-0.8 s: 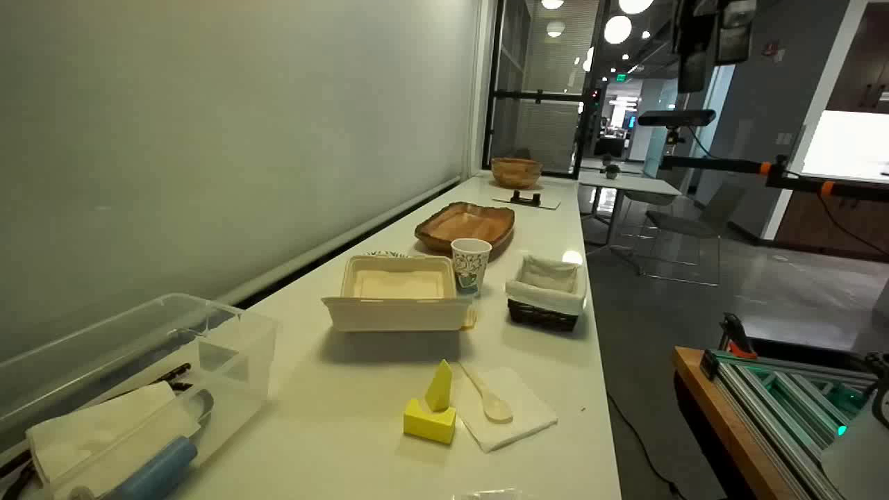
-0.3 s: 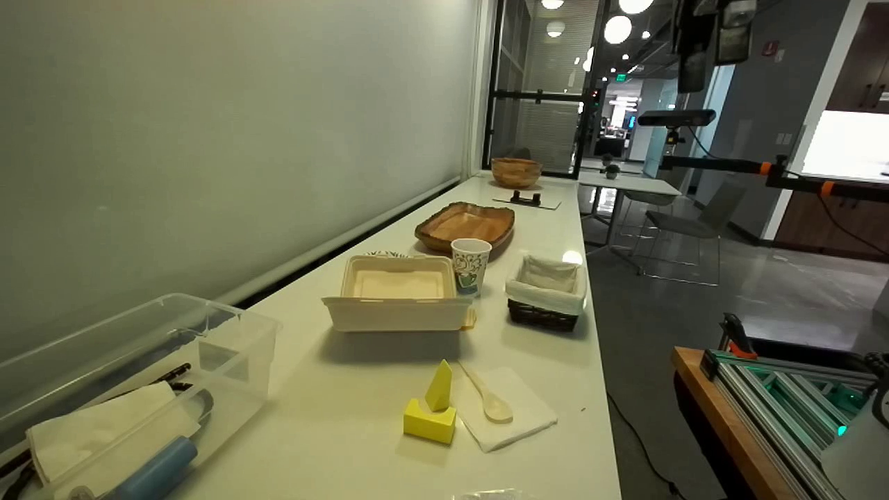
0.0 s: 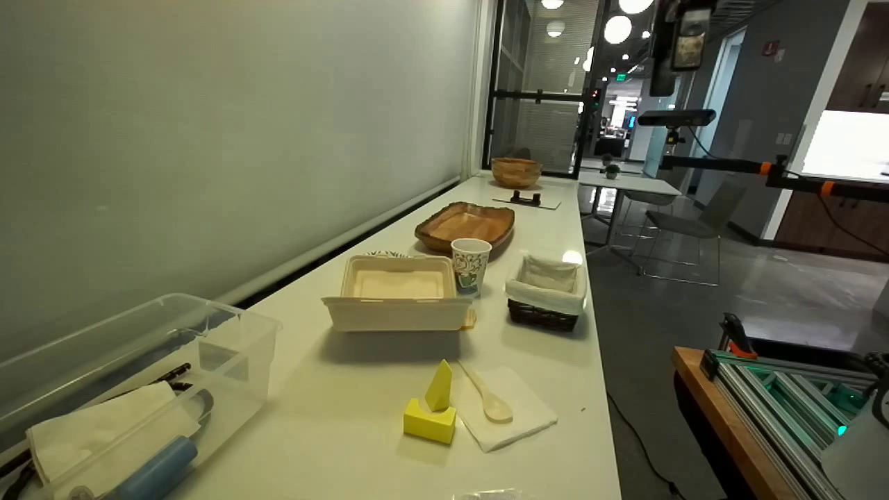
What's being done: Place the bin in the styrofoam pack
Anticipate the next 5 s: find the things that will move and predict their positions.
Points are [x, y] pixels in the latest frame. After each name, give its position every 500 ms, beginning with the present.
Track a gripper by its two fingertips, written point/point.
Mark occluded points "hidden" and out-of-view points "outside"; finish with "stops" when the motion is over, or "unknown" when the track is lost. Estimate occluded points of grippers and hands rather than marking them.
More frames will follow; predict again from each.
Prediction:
gripper: [659, 97]/[680, 76] [608, 144]/[605, 142] [586, 196]/[582, 206] [574, 215]/[566, 228] [568, 234]/[562, 244] [558, 257]/[555, 267] [549, 267]/[548, 277] [540, 271]/[538, 282] [538, 283]/[537, 295] [539, 297]/[539, 300] [534, 289]/[532, 292]

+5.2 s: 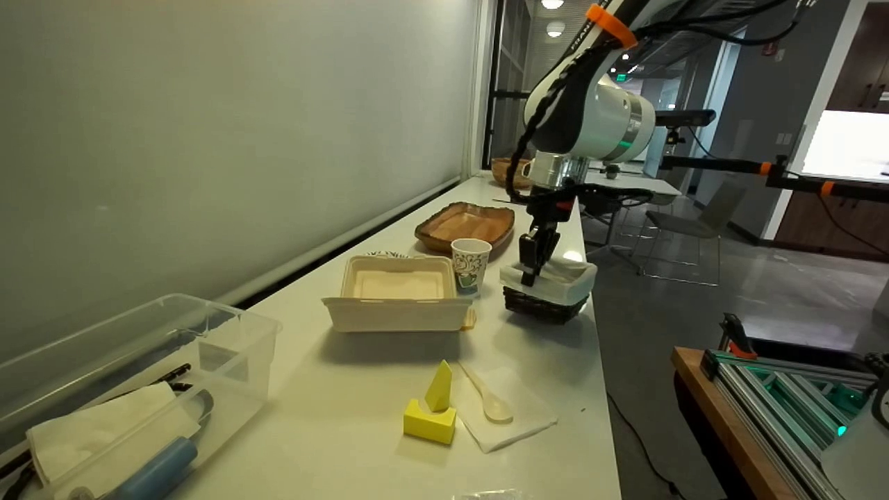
dark wicker basket with white liner: [547, 289] [541, 272] [534, 274] [503, 258] [457, 240] [420, 256] [400, 275] [400, 291] [400, 299] [395, 308] [391, 319]
beige clamshell takeout container: [399, 296] [399, 296] [399, 296] [399, 296] [399, 296] [399, 296] [399, 296] [397, 306] [395, 310] [393, 313] [391, 318]
gripper: [531, 283]/[527, 284] [514, 260]/[509, 261] [504, 265]/[498, 265] [467, 241]/[459, 240] [417, 212]/[408, 209] [383, 230]/[375, 226] [360, 254]/[352, 251] [361, 268]/[352, 265] [359, 277]/[349, 275] [360, 291]/[336, 287] [377, 261]/[326, 260]

